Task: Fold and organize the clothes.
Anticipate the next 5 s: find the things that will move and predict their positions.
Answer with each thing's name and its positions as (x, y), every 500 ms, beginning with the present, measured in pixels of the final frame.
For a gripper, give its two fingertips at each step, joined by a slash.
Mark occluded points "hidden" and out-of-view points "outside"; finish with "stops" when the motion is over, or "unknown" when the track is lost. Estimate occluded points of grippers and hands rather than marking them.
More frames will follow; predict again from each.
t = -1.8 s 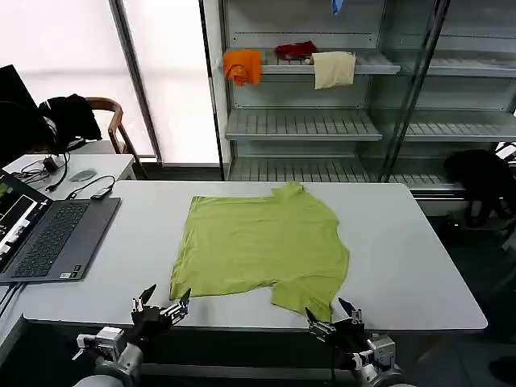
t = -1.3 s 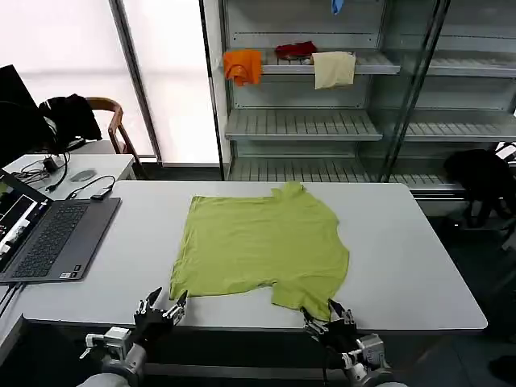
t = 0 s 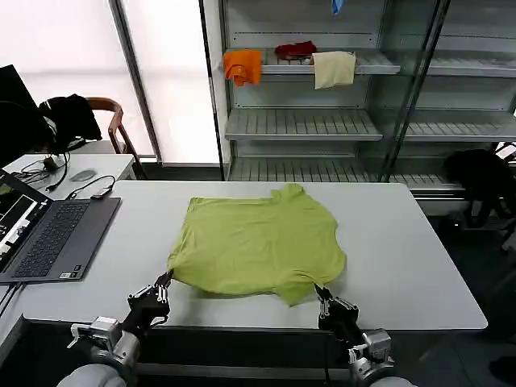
green T-shirt: (260, 244) (261, 240) (261, 233) (260, 230) (260, 229) (259, 229) (259, 229) (259, 229) (259, 229) (257, 236) (255, 246)
robot's left gripper: (170, 271)/(170, 271) (169, 267)/(170, 267) (172, 252)/(172, 252) (174, 244)/(175, 244) (161, 244)/(188, 244) (159, 241)/(186, 241) (159, 253)/(186, 254) (161, 256)/(188, 257) (177, 259)/(178, 259) (178, 259)/(178, 259) (174, 262)/(174, 262)
robot's right gripper: (317, 279)/(317, 279) (315, 266)/(315, 266) (313, 245)/(313, 245) (307, 231)/(317, 229) (300, 217)/(325, 213) (305, 215)/(331, 211) (323, 240)/(350, 235) (333, 249)/(358, 245) (337, 252)/(337, 252) (334, 255)/(334, 255) (330, 265)/(330, 265)

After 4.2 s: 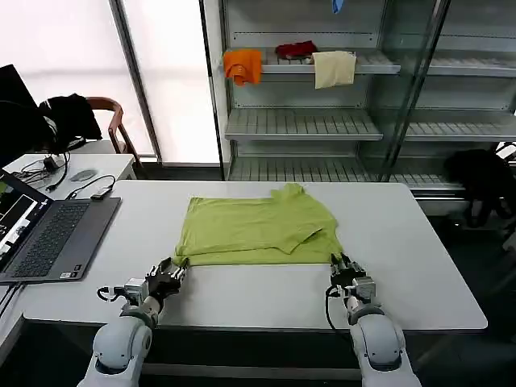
green T-shirt: (259, 229) (257, 240) (254, 251) (252, 260) (251, 265) stops
robot's left gripper: (178, 259)/(178, 259) (178, 259)/(178, 259) (169, 269)/(169, 269) (157, 291)/(157, 291) (134, 293)/(166, 295) (136, 258)/(166, 260) (157, 221)/(183, 223) (167, 219)/(191, 222) (167, 223)/(187, 225) (168, 227)/(185, 229) (181, 229)/(181, 229)
robot's right gripper: (336, 253)/(336, 253) (332, 257)/(332, 257) (331, 271)/(331, 271) (320, 294)/(348, 289) (325, 283)/(356, 278) (310, 241)/(339, 237) (290, 214)/(315, 210) (288, 207)/(311, 204) (284, 205)/(307, 201) (293, 211)/(297, 210) (292, 216)/(292, 216)

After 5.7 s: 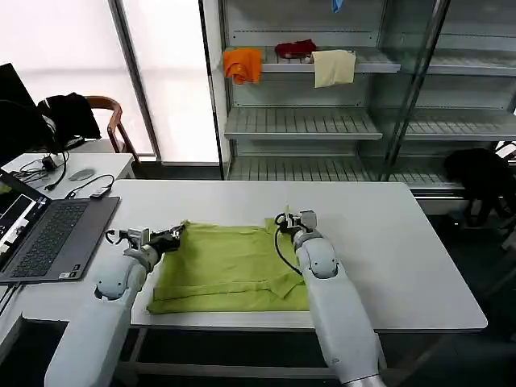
green T-shirt: (248, 266) (248, 267) (246, 273) (245, 279) stops
robot's left gripper: (183, 226)/(183, 226) (177, 223)/(177, 223) (173, 237)/(173, 237) (170, 250)/(170, 250) (168, 260)/(168, 260) (154, 260)/(179, 265) (150, 259)/(175, 264) (143, 265)/(170, 266) (143, 272)/(171, 271) (147, 274)/(169, 271) (153, 275)/(171, 273)
robot's right gripper: (284, 209)/(284, 209) (291, 208)/(291, 208) (297, 230)/(297, 230) (299, 244)/(299, 244) (302, 252)/(302, 252) (299, 258)/(326, 252) (315, 256)/(342, 249) (308, 233)/(337, 229) (303, 229)/(332, 226) stops

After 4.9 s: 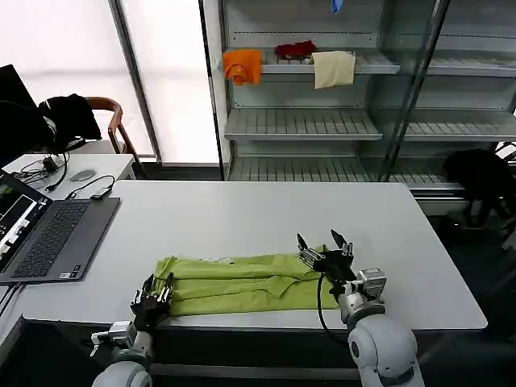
green T-shirt: (244, 283) (238, 282) (232, 281) (206, 276) (150, 269) (164, 270) (185, 272) (187, 273) stops
robot's left gripper: (153, 274)/(171, 272) (163, 277)/(163, 277) (166, 275)/(166, 275) (132, 252)/(132, 252) (80, 229)/(80, 229) (106, 226)/(107, 226) (178, 235)/(179, 235) (211, 248)/(213, 249) (218, 248)/(243, 263) (219, 239)/(246, 252) (160, 245)/(188, 249)
robot's right gripper: (300, 231)/(329, 227) (299, 230)/(328, 226) (302, 231)/(331, 228) (305, 233)/(334, 230) (306, 237)/(334, 234) (303, 239)/(331, 236) (304, 241)/(332, 237) (301, 241)/(329, 237) (300, 244)/(328, 239) stops

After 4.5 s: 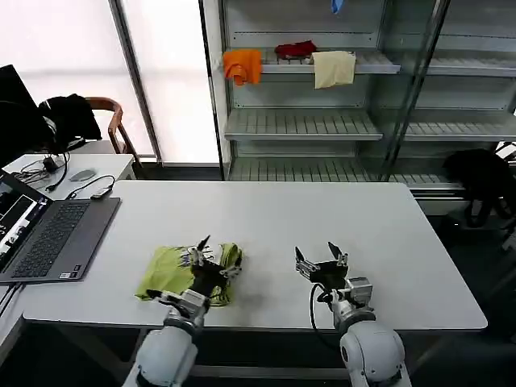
green T-shirt: (189, 274) (189, 274) (189, 274) (189, 274) (190, 274) (190, 274) (192, 273) (159, 261) (108, 243) (117, 248) (160, 259)
robot's left gripper: (219, 239)/(246, 252) (160, 245)/(188, 249) (147, 252)/(174, 253) (149, 261)/(174, 261) (149, 264)/(174, 262) (161, 265)/(164, 264) (164, 265)/(164, 265) (140, 245)/(141, 245) (86, 222)/(87, 222) (95, 212)/(98, 213) (183, 244)/(186, 245)
robot's right gripper: (298, 244)/(326, 239) (296, 243)/(324, 238) (298, 244)/(325, 239) (299, 244)/(326, 239) (298, 244)/(325, 239) (298, 244)/(325, 239) (298, 243)/(326, 239) (300, 244)/(328, 240) (298, 245)/(325, 241) (303, 252)/(329, 247) (307, 251)/(335, 247)

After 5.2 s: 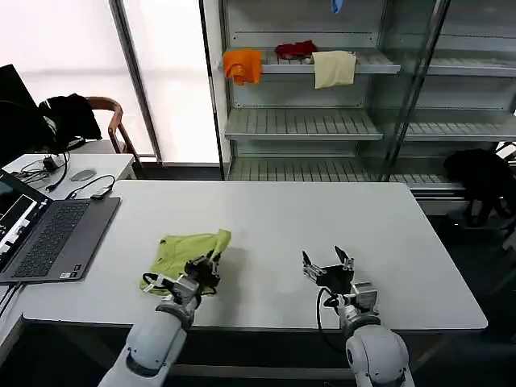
green T-shirt: (183, 263) (202, 263) (222, 264) (224, 264) (226, 264) (234, 264) (254, 264) (269, 263) (273, 264) stops
robot's left gripper: (207, 248)/(211, 251) (238, 239)/(264, 251) (248, 233)/(274, 244) (213, 229)/(240, 238) (205, 230)/(232, 238) (202, 228)/(228, 236) (175, 226)/(202, 231) (139, 238)/(166, 239) stops
robot's right gripper: (306, 248)/(333, 244) (300, 244)/(327, 240) (282, 250)/(309, 245) (257, 263)/(282, 260) (266, 264)/(266, 264) (270, 264)/(270, 264) (292, 251)/(292, 251) (310, 249)/(310, 249) (305, 250)/(330, 248) (333, 248)/(360, 245) (367, 245)/(395, 242)

